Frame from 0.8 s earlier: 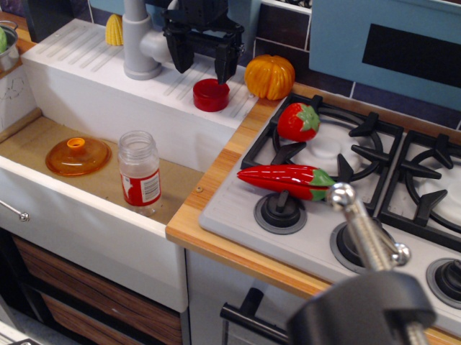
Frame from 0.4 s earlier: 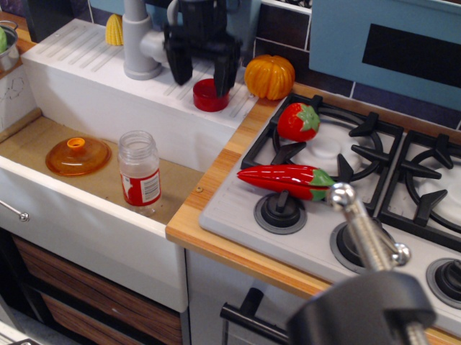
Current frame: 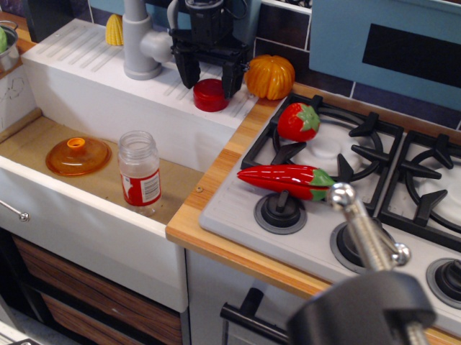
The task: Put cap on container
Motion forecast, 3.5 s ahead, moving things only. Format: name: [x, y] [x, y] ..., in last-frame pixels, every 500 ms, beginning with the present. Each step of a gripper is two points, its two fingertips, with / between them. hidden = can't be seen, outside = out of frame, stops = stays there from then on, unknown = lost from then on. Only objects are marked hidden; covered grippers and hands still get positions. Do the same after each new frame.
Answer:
red cap: [211, 95] [212, 95] [208, 105] [176, 101] [148, 102] [129, 115] [133, 134] [134, 134]
black gripper: [189, 87]/[229, 98] [193, 94]/[230, 104] [189, 107]/[226, 117] [157, 102]/[194, 115] [130, 102]/[165, 117] [112, 114]/[146, 130] [117, 134]/[149, 150] [117, 135]/[149, 152]

